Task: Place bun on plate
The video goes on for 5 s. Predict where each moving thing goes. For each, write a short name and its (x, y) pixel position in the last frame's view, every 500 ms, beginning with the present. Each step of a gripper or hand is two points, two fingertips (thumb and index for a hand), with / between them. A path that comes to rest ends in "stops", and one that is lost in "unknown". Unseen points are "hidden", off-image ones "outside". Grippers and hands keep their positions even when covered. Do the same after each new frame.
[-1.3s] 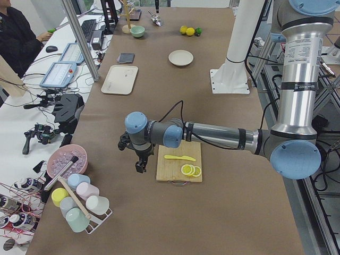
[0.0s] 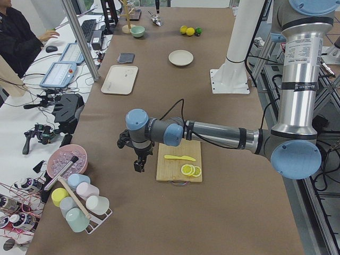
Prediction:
person's hand: (55, 31)/(59, 34) (54, 32)/(59, 35) (53, 33)/(58, 36) (53, 34)/(57, 37) (52, 41)/(57, 43) (52, 46)/(57, 48) stops
robot's left gripper: (143, 171)/(151, 156) (142, 170)/(151, 155) (143, 170)/(151, 155) (143, 171)/(152, 156) (144, 171)/(152, 156) (144, 171)/(152, 156) (143, 171)/(151, 156) (140, 171)/(149, 156) (140, 169)/(149, 154) (140, 168)/(149, 153) (145, 159)/(151, 144)
robot's right gripper: (158, 13)/(158, 9) (159, 14)/(159, 10) (159, 14)/(159, 10) (159, 14)/(159, 10) (159, 16)/(159, 12) (162, 24)/(162, 20) (167, 37)/(166, 33) (174, 47)/(173, 44) (178, 52)/(176, 49) (179, 53)/(178, 51) (178, 53)/(178, 53)

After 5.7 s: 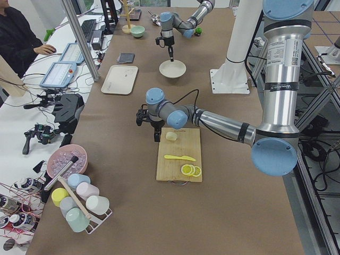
round cream plate: (173, 69) (173, 74) (175, 77) stops
small pale bun: (172, 136) (172, 136) (172, 136) (170, 131) (169, 124) (170, 97) (173, 85) (176, 82) (178, 80) stops
robot's left gripper: (158, 142)/(160, 128) (167, 138)/(168, 126) (171, 141)/(172, 130) (172, 140)/(172, 135) (170, 131)/(170, 127) (168, 97)/(169, 94) (175, 81)/(175, 78) (178, 80)/(178, 77) (179, 82)/(179, 77) (170, 84)/(171, 75) (153, 106)/(157, 96)
robot's right gripper: (172, 62)/(172, 62) (173, 68)/(173, 68) (175, 71)/(175, 71) (176, 72)/(176, 71) (170, 66)/(170, 63) (163, 47)/(163, 45) (161, 36)/(161, 33) (162, 35)/(162, 32) (163, 35)/(163, 33) (161, 33)/(161, 30) (159, 22)/(158, 18)

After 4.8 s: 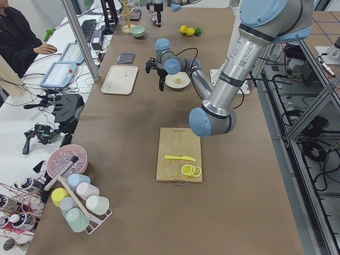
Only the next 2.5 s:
robot's left gripper: (162, 92)/(164, 82) (144, 128)/(151, 117) (140, 163)/(147, 148) (141, 170)/(148, 155) stops
robot's right gripper: (160, 28)/(159, 24) (159, 17)/(157, 13) stops

